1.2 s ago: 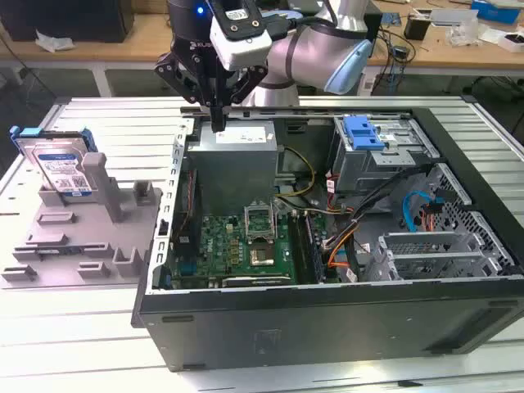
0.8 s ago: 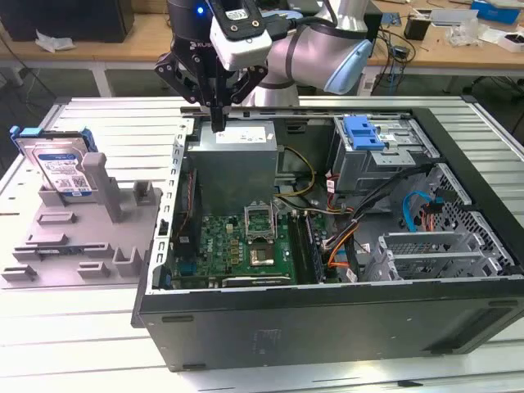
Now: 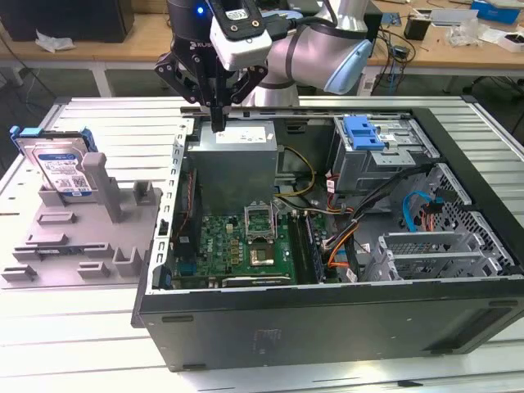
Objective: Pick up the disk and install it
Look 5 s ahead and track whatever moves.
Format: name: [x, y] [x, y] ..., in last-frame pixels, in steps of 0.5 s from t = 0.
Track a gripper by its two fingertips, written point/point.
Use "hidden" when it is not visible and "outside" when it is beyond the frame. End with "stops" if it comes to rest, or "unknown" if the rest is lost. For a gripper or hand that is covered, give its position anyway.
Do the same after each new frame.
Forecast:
gripper: [219, 130]/[218, 130] [217, 130]/[216, 130] [202, 129]/[202, 129] [184, 127]/[184, 127] [170, 125]/[169, 125] [151, 121]/[151, 121] [140, 118]/[140, 118] [128, 115]/[128, 115] [115, 113]/[115, 113] [97, 111]/[97, 111] [80, 109]/[79, 109]

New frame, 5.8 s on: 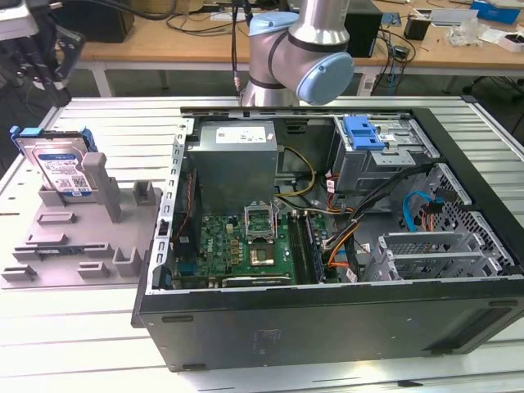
gripper: [57, 105]/[56, 105] [43, 102]/[42, 102] [33, 99]/[33, 99] [30, 98]/[30, 98] stops

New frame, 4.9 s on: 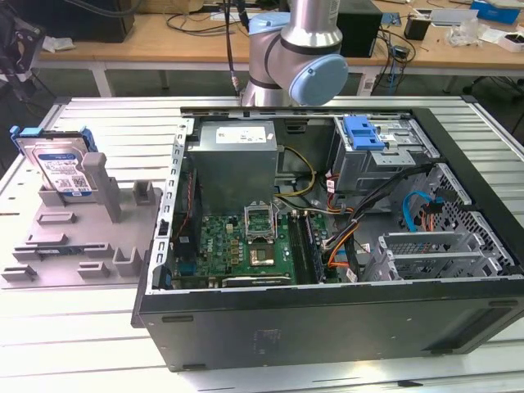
gripper: [26, 98]/[26, 98] [26, 98]/[26, 98] [23, 98]/[23, 98] [22, 98]/[22, 98] [28, 98]/[13, 100] [29, 98]/[8, 101] [28, 98]/[6, 102] [29, 97]/[2, 103] stops

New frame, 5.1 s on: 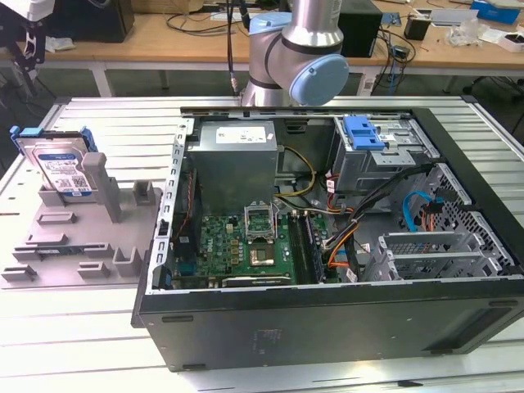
gripper: [29, 98]/[4, 107] [29, 99]/[5, 108] [28, 100]/[6, 110] [28, 100]/[6, 110] [27, 100]/[6, 110] [28, 101]/[7, 111] [28, 101]/[8, 112] [28, 101]/[10, 112] [29, 101]/[12, 113] [30, 102]/[15, 114] [29, 102]/[16, 114]

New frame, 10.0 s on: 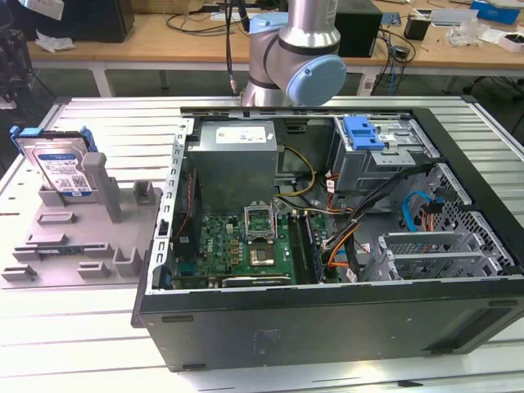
gripper: [28, 112]/[20, 124] [28, 114]/[20, 126] [30, 117]/[21, 129] [31, 118]/[23, 130] [34, 119]/[25, 132] [36, 120]/[27, 133] [36, 123]/[27, 136] [37, 124]/[28, 137] stops

